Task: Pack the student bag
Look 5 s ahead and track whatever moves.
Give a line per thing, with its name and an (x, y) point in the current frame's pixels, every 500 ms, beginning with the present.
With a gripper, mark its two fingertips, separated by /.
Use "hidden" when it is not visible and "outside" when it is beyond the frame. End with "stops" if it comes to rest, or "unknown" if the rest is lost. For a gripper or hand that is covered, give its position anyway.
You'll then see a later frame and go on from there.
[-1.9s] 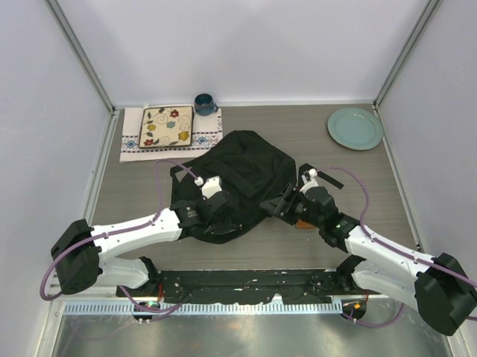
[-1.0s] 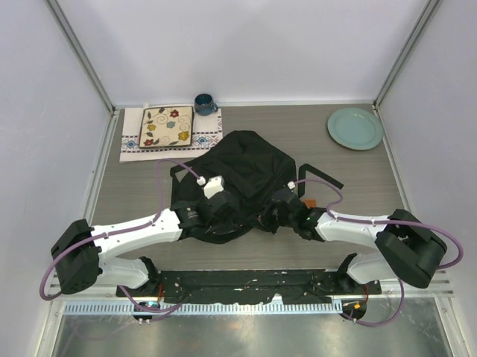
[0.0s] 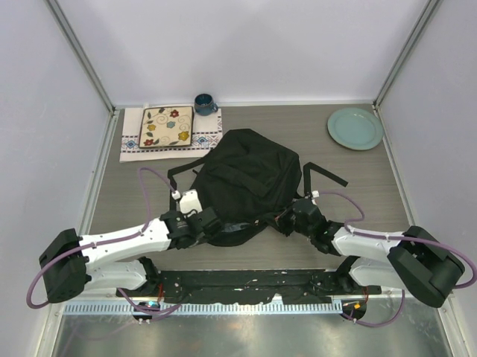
robot's left gripper: (203, 235)/(203, 235) (223, 223)/(235, 222) (247, 231)/(259, 227) (249, 228)/(259, 220) (249, 220)/(255, 210) (253, 219)/(255, 216) (257, 216)/(257, 216) (249, 211)/(249, 211) (242, 214)/(242, 214) (233, 215)/(245, 210) (210, 224)/(227, 216)
robot's right gripper: (265, 216)/(265, 216) (264, 216)/(264, 216) (264, 212)/(264, 212) (264, 212)/(265, 213) (264, 213)/(264, 214) (263, 214)/(263, 215) (265, 216)/(265, 216) (261, 213)/(261, 213) (263, 211)/(267, 215) (253, 213)/(256, 216) (241, 222)/(245, 225)

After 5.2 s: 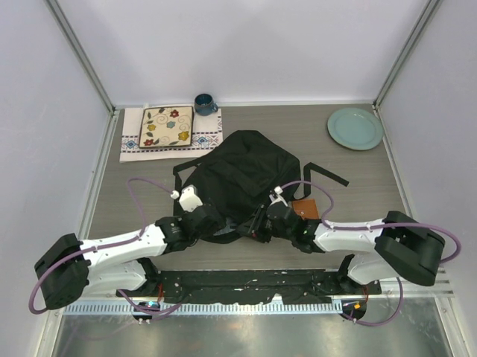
black backpack: (241, 186) (241, 186) (242, 184) (245, 181) (246, 180) stops
robot's left gripper: (210, 226)/(224, 219) (213, 228)/(224, 221) (217, 227)/(228, 221) (223, 225)/(232, 219) (224, 223)/(233, 219) (229, 224)/(237, 219) (229, 224)/(237, 220) (230, 224)/(238, 220) (228, 225)/(234, 222) stops
robot's right gripper: (237, 228)/(241, 232) (233, 223)/(237, 226) (238, 224)/(244, 228) (243, 222)/(247, 225) (245, 222)/(245, 222) (260, 229)/(260, 229) (264, 229)/(272, 231) (256, 230)/(260, 230) (265, 218)/(265, 218) (272, 216)/(272, 216) (275, 213)/(275, 213)

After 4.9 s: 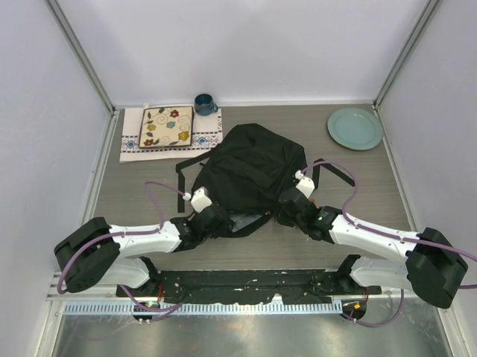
robot's left gripper: (227, 226)/(232, 223) (223, 227)/(232, 222) (213, 230)/(233, 221) (217, 231)/(238, 221) (233, 229)/(254, 226) (249, 232)/(267, 234) (248, 233)/(265, 235) (255, 232)/(258, 232) (257, 232)/(257, 232) (259, 228)/(259, 228) (228, 234)/(228, 234)
robot's right gripper: (276, 213)/(276, 213) (273, 215)/(273, 215) (257, 230)/(257, 230) (255, 243)/(269, 241) (281, 207)/(298, 215) (277, 202)/(292, 209) (273, 201)/(288, 209) (271, 202)/(286, 211) (268, 208)/(282, 217) (274, 211)/(274, 211) (277, 208)/(277, 208)

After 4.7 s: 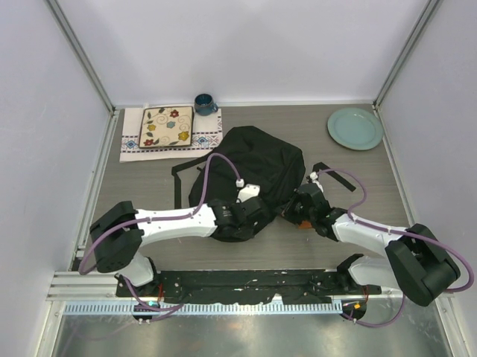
black backpack: (247, 183) (247, 179) (247, 177) (254, 181) (256, 181) (257, 180) stops
brown leather wallet: (306, 214) (306, 214) (306, 214) (306, 214) hidden hidden (316, 216) stops
robot's left gripper: (248, 232)/(248, 232) (226, 233)/(226, 233) (246, 239)/(246, 239) (268, 232)/(268, 232) (262, 232)/(262, 232) (221, 224)/(221, 224) (214, 224)/(214, 224) (218, 222)/(218, 222) (219, 221)/(219, 221) stops
robot's right gripper: (276, 210)/(276, 210) (278, 203)/(278, 203) (280, 194)/(292, 202) (272, 215)/(280, 227) (268, 222)/(268, 222) (279, 224)/(279, 224) (284, 211)/(290, 215) (279, 210)/(286, 223) (237, 220)/(244, 235) (231, 214)/(237, 230) (238, 220)/(238, 221)

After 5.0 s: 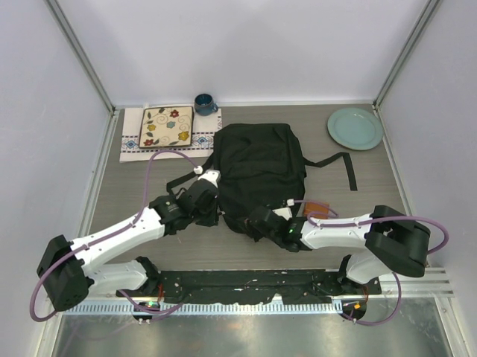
black backpack: (259, 178) (258, 178) (258, 178) (257, 180) (255, 181) (251, 191) (249, 200) (249, 204) stops
robot's left gripper: (218, 218)/(218, 218) (209, 205)/(209, 205) (204, 194)/(204, 194) (182, 187)/(199, 185) (168, 191)/(195, 186) (174, 192)/(199, 187) (184, 179)/(210, 174) (223, 168)/(248, 167) (263, 175)/(284, 178) (270, 185)/(287, 188) (274, 185)/(283, 188)
robot's right gripper: (238, 220)/(238, 221) (243, 222)/(243, 222) (245, 223)/(245, 223) (235, 223)/(240, 231) (241, 199)/(260, 203) (245, 219)/(265, 217) (240, 241)/(261, 234) (296, 190)/(316, 202) (305, 198)/(321, 213) (311, 199)/(325, 214) (310, 200)/(324, 215)

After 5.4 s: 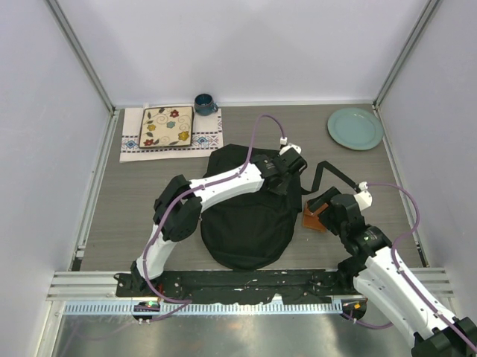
robot's left gripper: (276, 188)/(279, 189) (276, 189)/(276, 189) (272, 189)/(272, 189) (273, 188)/(273, 188) (274, 187)/(274, 187) (264, 187)/(264, 187) (258, 184)/(271, 187) (268, 186)/(281, 188) (271, 186)/(278, 188) (274, 188)/(274, 188) (267, 187)/(267, 187)
robot's right gripper: (309, 202)/(324, 216) (297, 198)/(308, 210) (283, 198)/(290, 204) (278, 200)/(285, 207) (278, 203)/(278, 203) stops

